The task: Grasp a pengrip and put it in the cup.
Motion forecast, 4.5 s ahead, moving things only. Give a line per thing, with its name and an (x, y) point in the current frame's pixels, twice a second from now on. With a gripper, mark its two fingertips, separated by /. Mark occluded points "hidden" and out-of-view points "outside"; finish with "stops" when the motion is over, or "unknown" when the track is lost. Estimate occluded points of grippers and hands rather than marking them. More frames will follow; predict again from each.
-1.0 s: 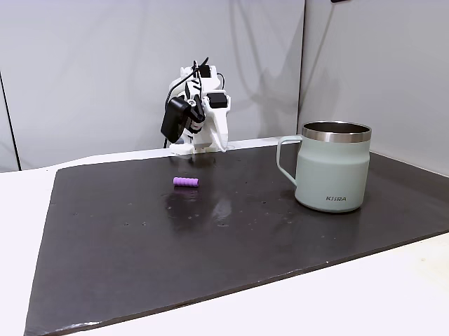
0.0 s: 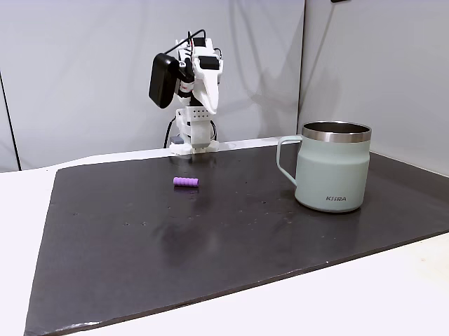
purple pen grip: (186, 182) (186, 182) (186, 182) (186, 182) (186, 182) (187, 180) (189, 147) (218, 83) (286, 72) (333, 73)
white robot gripper: (214, 113)/(213, 112) (205, 102)/(204, 101) (190, 128)/(192, 127) (182, 159)/(187, 151) (181, 184)/(187, 171) (185, 184)/(187, 178) (188, 150)/(189, 147) (218, 84)/(217, 82) (287, 74)/(282, 71) (335, 74)/(328, 74)

